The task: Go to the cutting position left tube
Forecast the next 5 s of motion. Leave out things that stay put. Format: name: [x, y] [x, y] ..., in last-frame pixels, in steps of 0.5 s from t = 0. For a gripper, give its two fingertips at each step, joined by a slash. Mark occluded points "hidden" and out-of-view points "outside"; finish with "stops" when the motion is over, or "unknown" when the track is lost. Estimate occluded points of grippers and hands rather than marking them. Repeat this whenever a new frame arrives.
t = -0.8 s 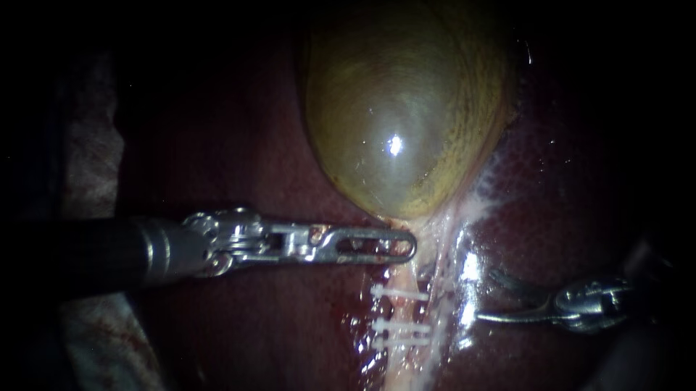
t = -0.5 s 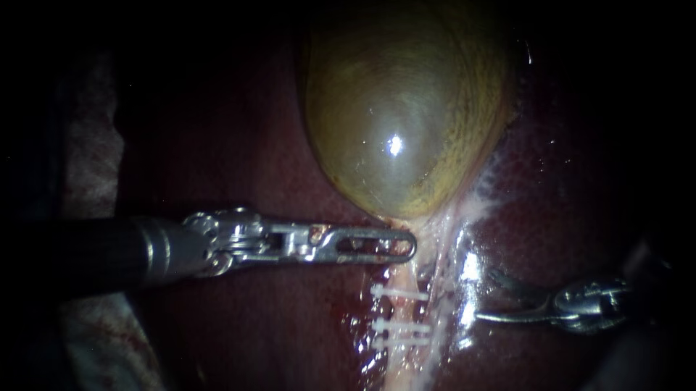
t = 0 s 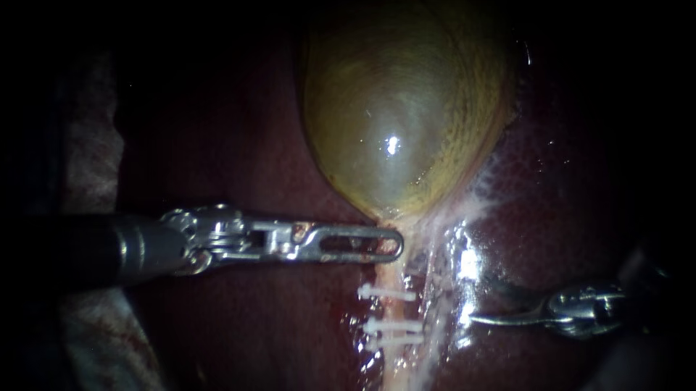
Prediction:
right gripper: [470, 317]/[483, 272] [447, 315]/[463, 277] [416, 322]/[437, 293] [398, 338]/[414, 307] [396, 343]/[411, 311] [397, 346]/[413, 313] [382, 339]/[406, 318] [376, 331]/[400, 319] [358, 343]/[385, 330] [355, 335]/[380, 326] [354, 333]/[378, 324]

